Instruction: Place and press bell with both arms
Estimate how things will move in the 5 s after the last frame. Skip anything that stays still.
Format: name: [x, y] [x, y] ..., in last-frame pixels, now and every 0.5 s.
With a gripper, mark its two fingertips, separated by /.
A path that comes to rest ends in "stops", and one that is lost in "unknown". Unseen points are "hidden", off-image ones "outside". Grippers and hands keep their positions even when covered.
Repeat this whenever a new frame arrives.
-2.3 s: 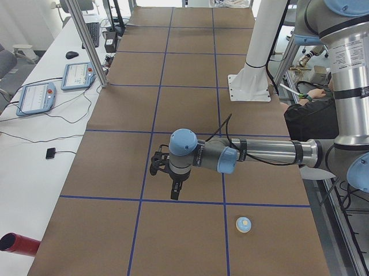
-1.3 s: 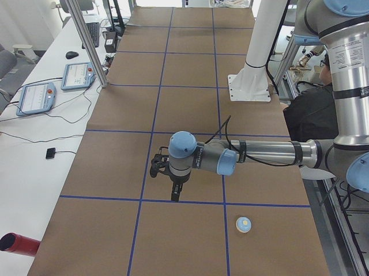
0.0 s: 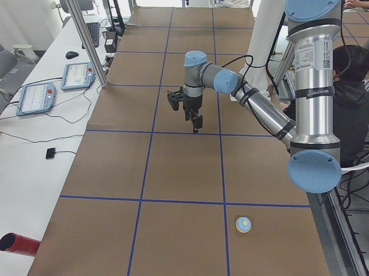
small blue bell: [243, 225] [243, 225] [243, 225] [243, 225] [243, 225] [243, 225] [243, 225] [244, 226] [248, 230] [251, 234] [253, 233]
robot's left gripper: [195, 133]/[188, 121] [214, 144]/[200, 139] [233, 167]/[215, 166] [244, 182]/[225, 182] [249, 197]/[230, 198] [251, 212]/[231, 213] [252, 221]/[233, 222] [253, 227]/[234, 228] [253, 229]/[236, 229] [255, 233]/[240, 234] [264, 242]/[248, 242]

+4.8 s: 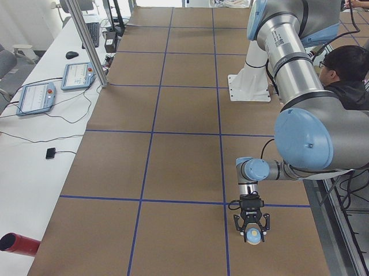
small blue bell: [253, 236] [253, 225] [229, 201] [192, 172] [163, 144] [159, 120] [156, 96] [157, 83] [160, 83] [163, 82] [164, 82]
robot's left gripper: [262, 241]/[246, 241] [265, 233]/[248, 233] [240, 209]/[226, 208] [190, 175]/[179, 173] [157, 148]/[151, 144] [142, 125]/[140, 119] [144, 100]/[146, 93] [154, 86]/[156, 79] [158, 84]/[160, 77] [160, 85]/[163, 78] [160, 85]/[162, 80]
robot's right gripper: [188, 2]/outside [188, 2]/outside [188, 2]/outside [188, 3]/outside [189, 3]/outside [189, 3]/outside [188, 3]/outside [184, 2]/outside [171, 9]/[171, 5] [166, 21]/[166, 16] [165, 25]/[166, 21]

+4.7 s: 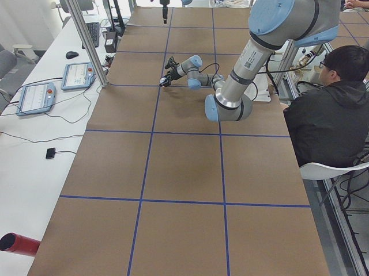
robot's left gripper: [160, 85]/[162, 79] [159, 85]/[162, 80] [159, 85]/[162, 77] [153, 78]/[157, 69] [141, 86]/[145, 77] [134, 113]/[139, 104] [133, 133]/[138, 122] [132, 138]/[136, 126] stops
robot's right gripper: [165, 23]/[166, 19] [165, 26]/[165, 21] [164, 26]/[165, 22] [164, 29]/[165, 28] [165, 37]/[165, 37] [165, 51]/[165, 51] [162, 66]/[162, 66] [162, 75]/[162, 75] [163, 79]/[163, 79] stops

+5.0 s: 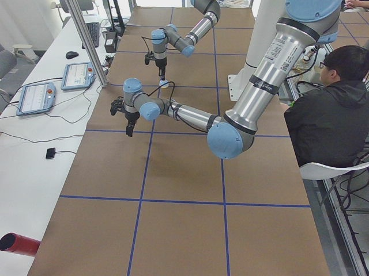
robot's left gripper: [131, 136]/[135, 124] [131, 136]/[135, 124] [131, 143]/[136, 131] [134, 167]/[141, 154] [142, 197]/[149, 179] [162, 209]/[166, 189] [168, 201]/[170, 181] [166, 197]/[169, 177] [173, 203]/[175, 182] stops
robot's right gripper: [164, 80]/[164, 80] [161, 76]/[161, 76] [164, 63]/[165, 60] [169, 43]/[169, 36] [176, 24]/[175, 18] [183, 10]/[182, 5] [187, 9]/[187, 4] [189, 9]/[189, 4] [188, 8]/[188, 4] [187, 5]/[187, 1] [187, 4]/outside

